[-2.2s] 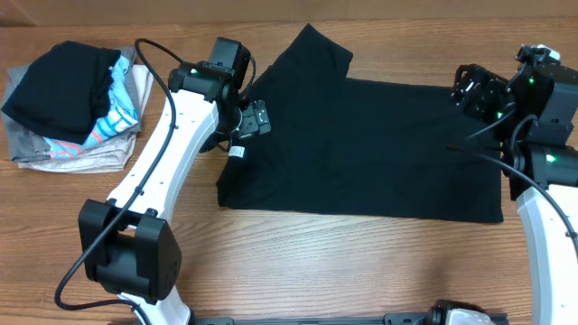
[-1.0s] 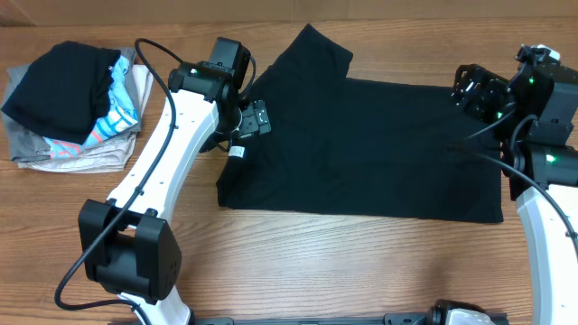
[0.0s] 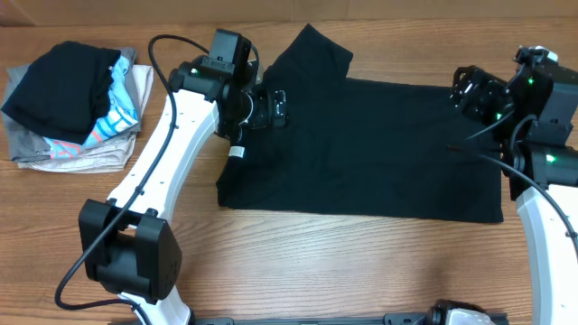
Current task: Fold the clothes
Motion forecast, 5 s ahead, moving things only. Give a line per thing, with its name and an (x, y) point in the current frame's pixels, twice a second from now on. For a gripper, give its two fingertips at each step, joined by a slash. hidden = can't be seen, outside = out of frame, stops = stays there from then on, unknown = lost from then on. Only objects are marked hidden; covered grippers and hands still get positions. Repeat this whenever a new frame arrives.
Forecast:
robot's left gripper: (246, 125)/(287, 117) (244, 115)/(287, 109) (223, 113)/(270, 109) (217, 114)/(272, 118) (244, 75)/(294, 80) (298, 22)/(324, 27) (304, 12)/(325, 16) (297, 31)/(306, 32) (300, 60)/(307, 62) (287, 76)/(300, 78) (282, 38)/(305, 41)
robot's right gripper: (453, 76)/(497, 94) (473, 104)/(506, 119) (501, 115)/(535, 135) (501, 116)/(536, 137) (500, 116)/(537, 138) (494, 119)/(530, 140) (493, 119)/(529, 140) (493, 119)/(528, 140) (490, 118)/(526, 138) (477, 122)/(510, 140) (487, 112)/(523, 129)

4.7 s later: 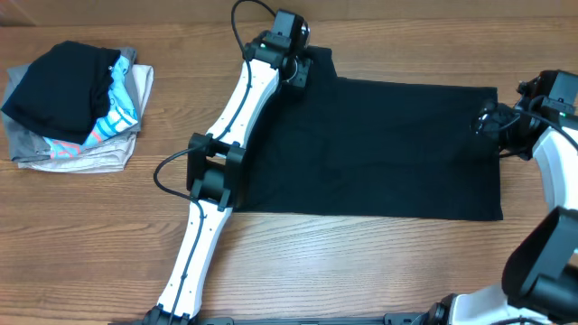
robot's left gripper: (286, 70)/(306, 74) (272, 27)/(295, 30) (262, 38)/(293, 40) (270, 12)/(297, 14) (271, 35)/(297, 37) (271, 37)/(296, 38) (272, 46)/(296, 47) (272, 51)/(289, 52) (275, 51)/(285, 52) (280, 51)/(280, 51) (281, 58)/(281, 58)
robot's right gripper: (472, 121)/(507, 139) (486, 113)/(523, 128) (477, 122)/(511, 134) (491, 67)/(528, 77) (477, 82)/(514, 92) (474, 92)/(510, 100) (473, 94)/(509, 102) (477, 97)/(505, 103) (478, 98)/(502, 102) (483, 96)/(484, 97) (475, 99)/(475, 99)

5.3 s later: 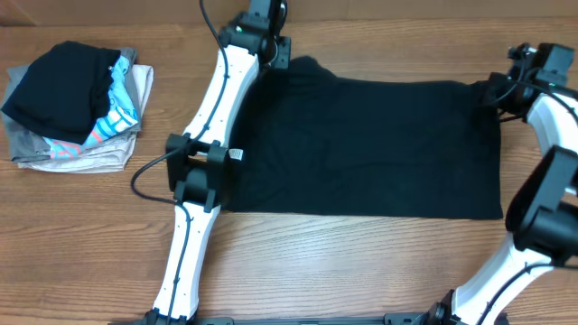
black t-shirt: (356, 144) (356, 153) (350, 166) (348, 172) (347, 174) (346, 175) (346, 176) (345, 175) (345, 175) (343, 174) (316, 154)
robot's left gripper: (275, 55)/(275, 55) (260, 81)/(260, 81) (260, 105)/(260, 105) (250, 142)/(250, 142) (243, 176)/(244, 176) (240, 177)/(240, 177) (225, 189)/(245, 190) (237, 156)/(247, 156) (274, 181)/(274, 181) (271, 180)/(271, 180) (240, 153)/(240, 153)
robot's right gripper: (488, 91)/(488, 91) (496, 123)/(496, 123) (494, 160)/(494, 160) (494, 174)/(494, 174) (499, 180)/(499, 180) (487, 197)/(487, 197) (478, 190)/(496, 203) (472, 157)/(482, 164) (419, 190)/(419, 190) (411, 193)/(411, 193) (378, 170)/(380, 171)

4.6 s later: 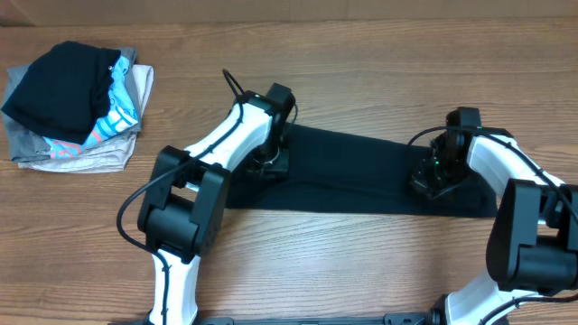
black t-shirt: (342, 173) (309, 149) stops
robot's left gripper: (267, 176)/(267, 176) (235, 150)/(235, 150) (234, 117)/(235, 117) (223, 119)/(245, 118) (221, 123)/(245, 121) (210, 122)/(255, 120) (213, 112)/(257, 110) stops
robot's right gripper: (408, 190)/(408, 190) (371, 168)/(373, 168) (401, 150)/(404, 151) (435, 184)/(438, 186) (435, 201)/(438, 203) (433, 167)/(445, 175) (440, 167)/(450, 176) (437, 165)/(447, 172) (437, 168)/(448, 175) (444, 162)/(449, 166) (444, 161)/(454, 168)

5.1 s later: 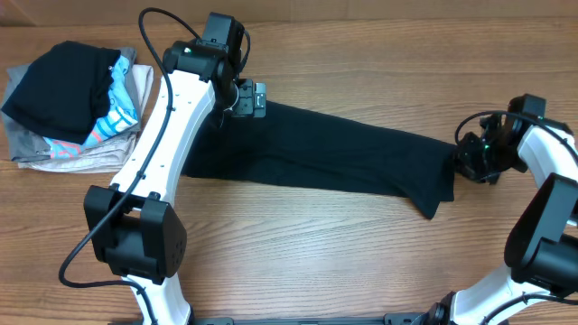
robot's right gripper: (443, 164)/(453, 172) (440, 171)/(442, 173) (437, 166)/(444, 172) (433, 160)/(445, 169) (440, 173)/(453, 183) (436, 177)/(449, 187) (434, 181)/(446, 191) (436, 175)/(448, 186) (431, 181)/(442, 191) (432, 171)/(442, 181) (432, 174)/(433, 175)

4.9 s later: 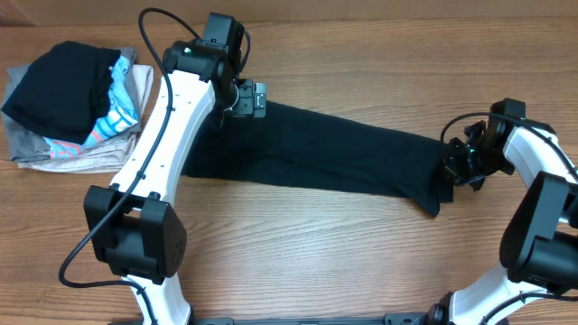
robot's right gripper: (432, 174)/(433, 175) (433, 177)/(440, 182) (432, 179)/(441, 185) (438, 178)/(438, 178) (437, 165)/(441, 168) (435, 164)/(440, 167) (442, 153)/(442, 153) (441, 146)/(454, 154) (442, 140)/(447, 144) (422, 173)/(422, 173) (428, 184)/(428, 184)

